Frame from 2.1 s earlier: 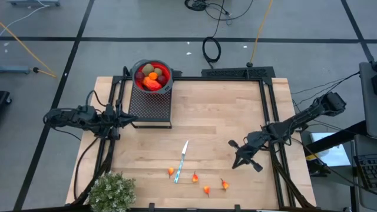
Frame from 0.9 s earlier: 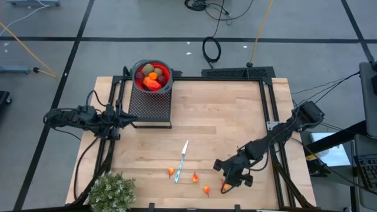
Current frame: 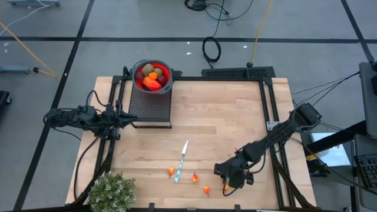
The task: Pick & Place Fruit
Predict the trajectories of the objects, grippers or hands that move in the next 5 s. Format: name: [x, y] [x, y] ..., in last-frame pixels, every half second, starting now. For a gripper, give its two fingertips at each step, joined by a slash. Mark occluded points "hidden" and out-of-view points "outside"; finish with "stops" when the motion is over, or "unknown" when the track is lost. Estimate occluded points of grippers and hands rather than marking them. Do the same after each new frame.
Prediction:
small orange pepper: [225, 185] [225, 185] [225, 185] [223, 181] [212, 159] [200, 135] [194, 112] [195, 101] [196, 98] [195, 103] [194, 109]
robot's right gripper: [232, 187]/[224, 184] [229, 187]/[222, 185] [228, 187]/[221, 185] [226, 185]/[221, 184] [214, 170]/[211, 167] [200, 138]/[200, 133] [190, 113]/[191, 109] [195, 101]/[194, 100] [196, 98]/[195, 99] [195, 99]/[194, 100] [190, 111]/[190, 108]

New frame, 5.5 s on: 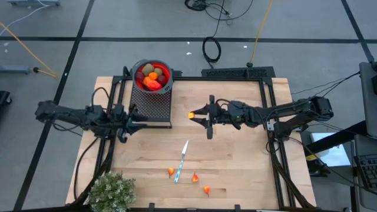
small orange pepper: [192, 115] [193, 128] [198, 137] [201, 140] [201, 141] [201, 141] [200, 141] [199, 143] [192, 135] [182, 116] [176, 95]
robot's left gripper: [149, 119]/[147, 125] [167, 122]/[166, 131] [189, 130]/[188, 140] [202, 136]/[200, 145] [204, 139]/[202, 148] [205, 138]/[203, 146] [205, 140]/[204, 146] [204, 141]/[203, 145] [197, 137]/[196, 141] [185, 113]/[186, 117] [180, 94]/[182, 98]
robot's right gripper: [190, 118]/[191, 113] [192, 131]/[191, 126] [198, 139]/[196, 136] [200, 142]/[199, 140] [202, 145]/[201, 142] [202, 144]/[201, 142] [202, 144]/[200, 141] [202, 144]/[200, 142] [208, 149]/[207, 146] [214, 151]/[213, 147] [218, 143]/[218, 143]

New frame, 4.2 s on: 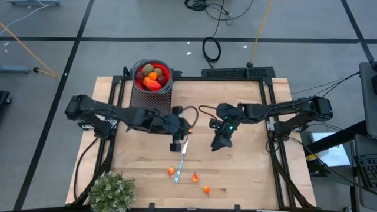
small orange pepper: [189, 131] [179, 109] [174, 88] [166, 80] [157, 71] [158, 71] [159, 71] [161, 71] stops
robot's left gripper: [193, 129]/[192, 133] [182, 106]/[184, 110] [178, 86]/[180, 89] [167, 64]/[169, 66] [164, 61]/[166, 62] [161, 66]/[163, 67] [162, 69]/[165, 69] [162, 69]/[165, 70] [162, 69]/[165, 70] [160, 69]/[165, 71] [159, 59]/[165, 62]
robot's right gripper: [212, 151]/[211, 147] [215, 150]/[214, 147] [221, 142]/[221, 142] [231, 134]/[231, 134] [238, 134]/[238, 134] [243, 129]/[243, 129] [243, 129]/[243, 129] [243, 129]/[243, 129] [244, 129]/[244, 129] [244, 129]/[244, 129] [248, 129]/[248, 129]

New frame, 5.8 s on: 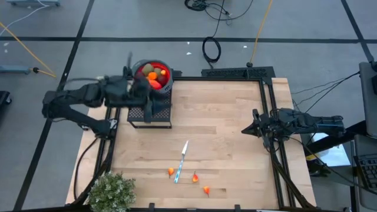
robot's left gripper: [171, 95]/[172, 102] [176, 149]/[177, 153] [170, 176]/[172, 179] [171, 175]/[173, 179] [169, 169]/[166, 172] [173, 164]/[169, 168] [175, 166]/[167, 169] [174, 170]/[166, 171] [176, 170]/[168, 171] [173, 171]/[168, 172] [173, 156]/[170, 157]

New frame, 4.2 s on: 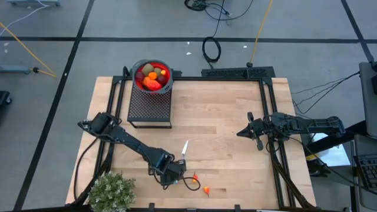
small orange pepper: hidden hidden hidden hidden [180, 102] [187, 111] [179, 120] [181, 117] [183, 92] [172, 79] [163, 75]
robot's left gripper: [175, 171]/[167, 172] [173, 171]/[169, 171] [171, 146]/[167, 146] [169, 117]/[168, 121] [176, 100]/[178, 104] [194, 110]/[193, 114] [181, 122]/[177, 128] [188, 116]/[185, 122] [183, 94]/[186, 95] [175, 78]/[178, 80] [159, 72]/[162, 74]

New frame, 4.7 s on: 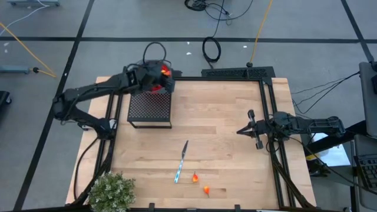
small orange pepper: [167, 74] [161, 76] [154, 79] hidden hidden hidden [147, 88] hidden [147, 88] stops
robot's left gripper: [167, 74]/[171, 76] [152, 72]/[156, 74] [148, 78]/[151, 80] [148, 82]/[150, 86] [148, 84]/[149, 88] [147, 82]/[149, 89] [153, 70]/[156, 75] [178, 96]/[178, 97] [192, 115]/[192, 115] [190, 120]/[190, 120] [191, 147]/[191, 147]

